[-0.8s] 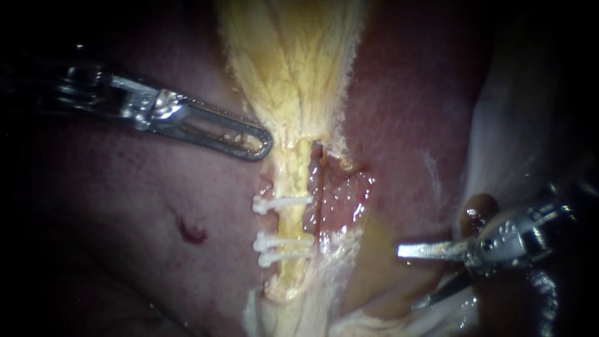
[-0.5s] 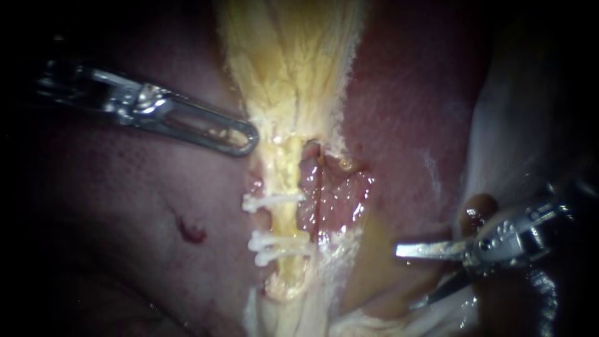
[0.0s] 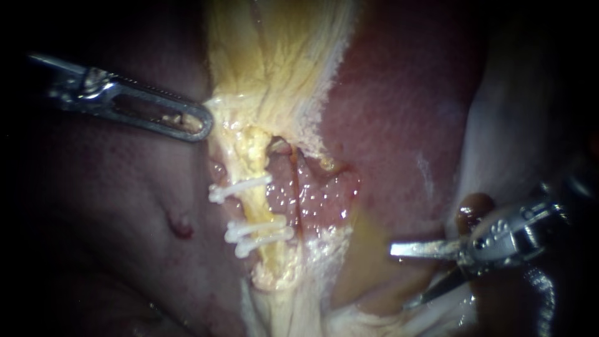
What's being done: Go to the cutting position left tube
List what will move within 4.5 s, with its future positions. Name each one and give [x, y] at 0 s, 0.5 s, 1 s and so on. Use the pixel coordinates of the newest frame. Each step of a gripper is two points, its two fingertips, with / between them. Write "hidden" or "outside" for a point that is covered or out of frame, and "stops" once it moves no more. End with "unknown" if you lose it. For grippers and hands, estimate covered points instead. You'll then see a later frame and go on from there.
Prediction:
yellowish duct with white clips: [255, 206] [255, 206] [256, 208] [256, 209] [256, 209] [253, 210] [251, 212] [250, 212] [246, 216] [243, 217]
left gripper: [211, 124]/[209, 127] [211, 124]/[209, 128] [214, 128]/[212, 131] [214, 129]/[212, 133] [214, 129]/[212, 133] [216, 129]/[214, 133] [220, 129]/[218, 133] [224, 128]/[222, 132] [220, 128]/[218, 132] [218, 129]/[216, 133]
right gripper: [391, 249]/[404, 305] [333, 215]/[336, 269] [281, 193]/[284, 244] [278, 185]/[279, 232] [271, 186]/[261, 233] [249, 197]/[242, 248] [221, 203]/[223, 252] [195, 206]/[202, 251] [189, 217]/[197, 263] [184, 218]/[193, 268]

